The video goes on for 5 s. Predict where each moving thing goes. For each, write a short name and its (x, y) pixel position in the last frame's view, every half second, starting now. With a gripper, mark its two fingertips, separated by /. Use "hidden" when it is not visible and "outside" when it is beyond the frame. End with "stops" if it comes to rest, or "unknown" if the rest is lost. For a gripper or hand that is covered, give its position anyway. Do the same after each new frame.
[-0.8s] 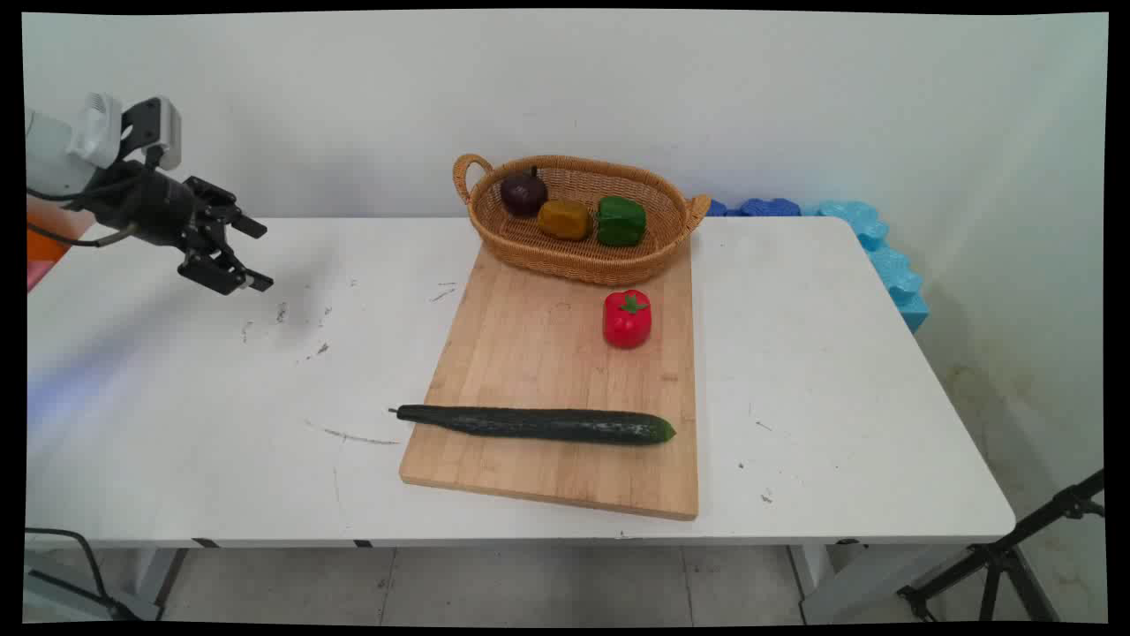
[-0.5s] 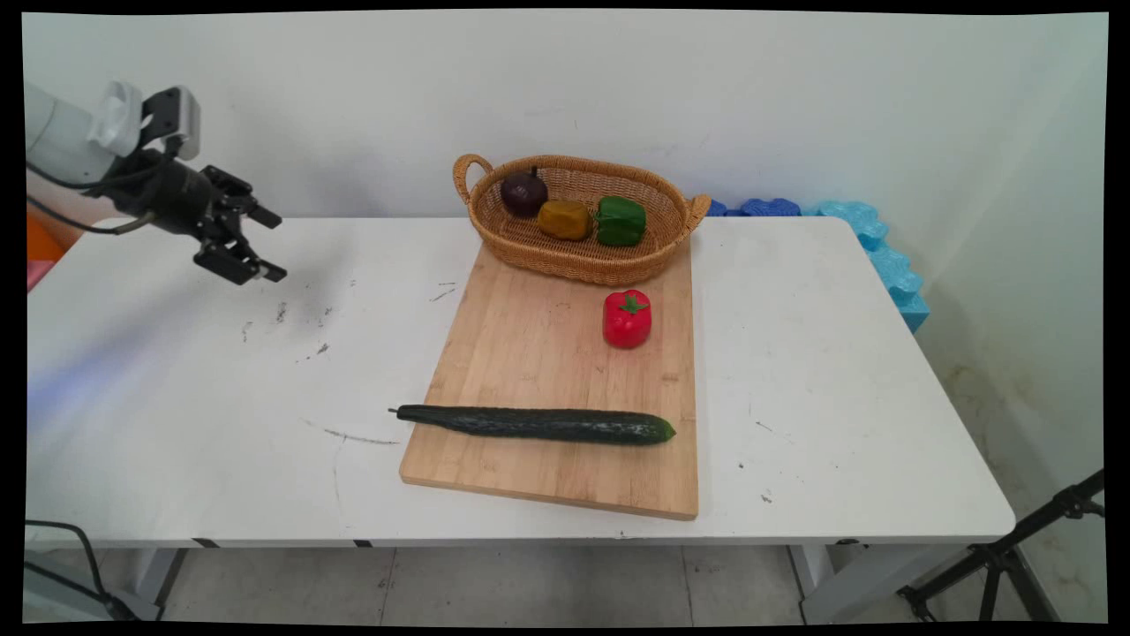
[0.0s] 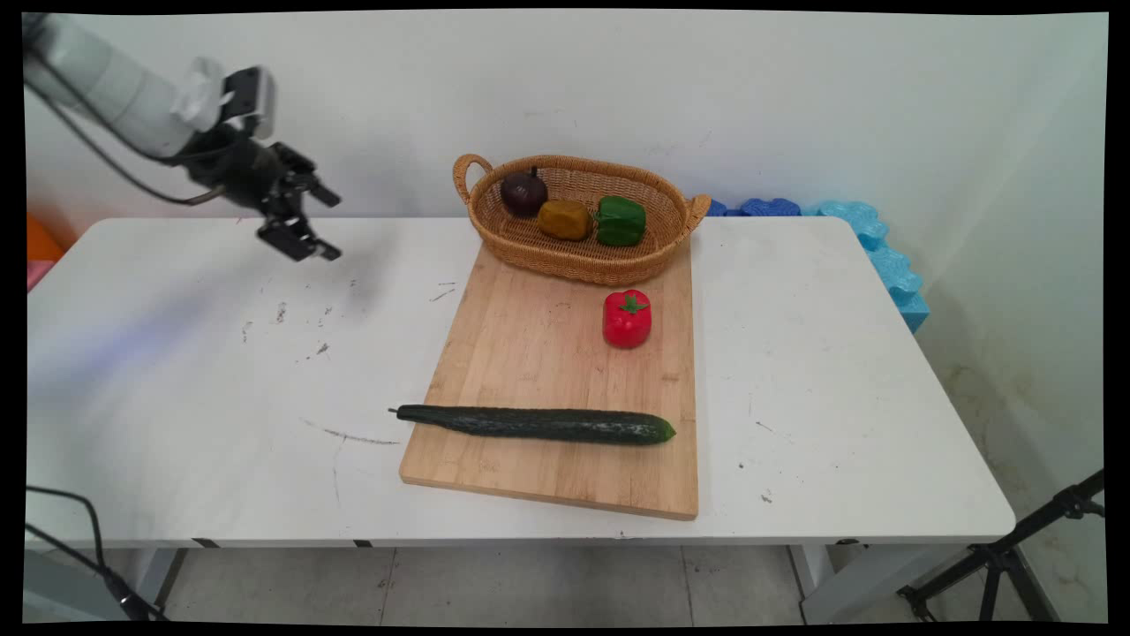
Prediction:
yellow-brown potato: (565, 219) (565, 219) (565, 219) (565, 219) (565, 219) (565, 219) (565, 219) (561, 203) (555, 180) (543, 188) (536, 235)
black robot gripper: (337, 200)/(337, 254) (425, 160)/(423, 213) (474, 160)/(470, 210) (520, 162)/(515, 210) (556, 169)/(550, 213) (563, 185)/(560, 222) (568, 199)/(568, 229) (565, 182)/(567, 214) (557, 159)/(562, 189) (545, 167)/(552, 197) (539, 213)/(548, 243)

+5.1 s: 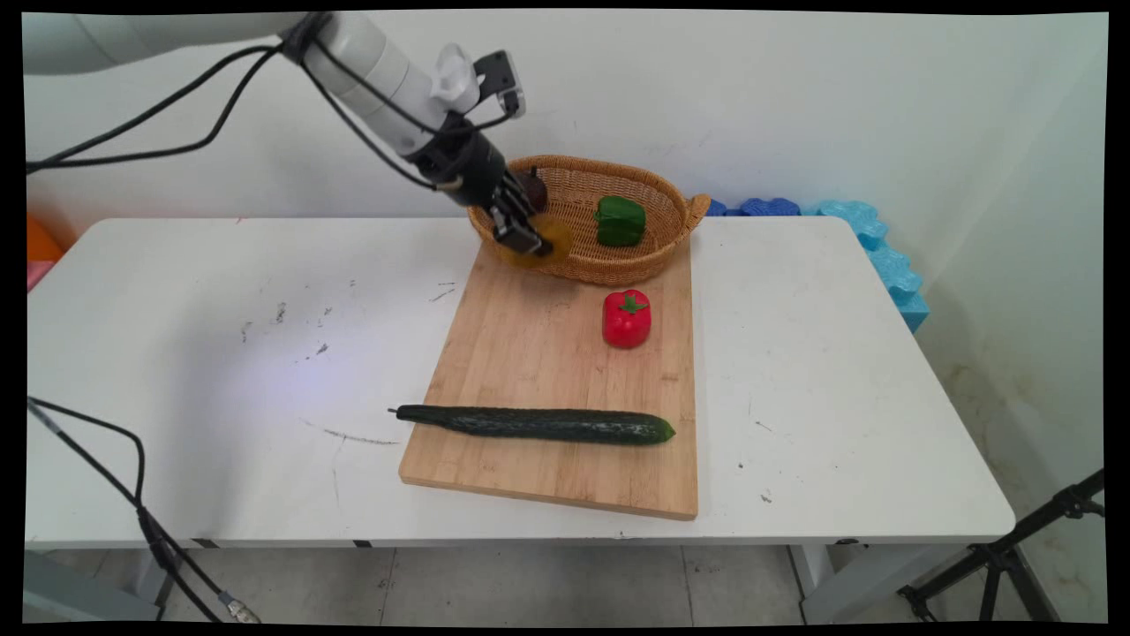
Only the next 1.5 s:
yellow-brown potato: (535, 242) (543, 281) (551, 320) (556, 346)
black robot gripper: (539, 219)/(547, 249) (545, 259)/(553, 290) (552, 300)/(559, 330) (556, 327)/(563, 357)

